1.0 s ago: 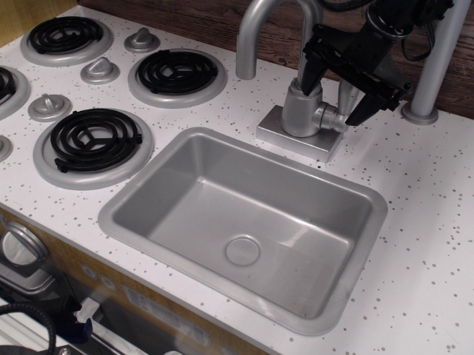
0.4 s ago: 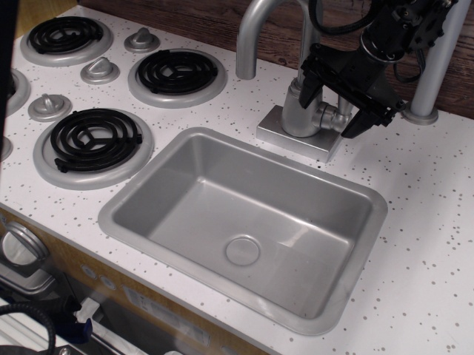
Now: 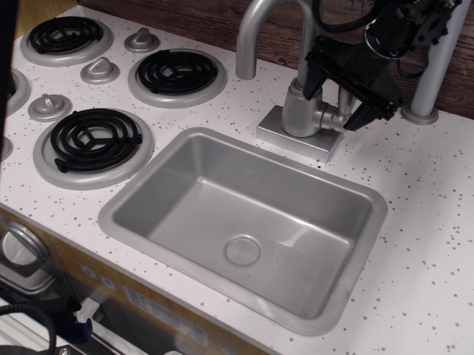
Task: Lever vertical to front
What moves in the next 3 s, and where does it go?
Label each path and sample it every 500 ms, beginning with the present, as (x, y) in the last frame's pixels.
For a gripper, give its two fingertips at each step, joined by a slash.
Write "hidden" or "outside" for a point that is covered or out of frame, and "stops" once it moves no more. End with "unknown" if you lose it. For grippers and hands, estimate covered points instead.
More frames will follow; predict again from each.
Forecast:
silver faucet lever: (345, 101) (345, 101) (345, 101) (342, 107) (336, 118) (332, 131) (331, 136)
black robot gripper: (307, 99)/(345, 128) (317, 88)/(352, 115) (327, 80)/(357, 102) (327, 100)/(351, 115) (317, 124)/(341, 136) (308, 138)/(337, 152) (301, 141)/(338, 158)

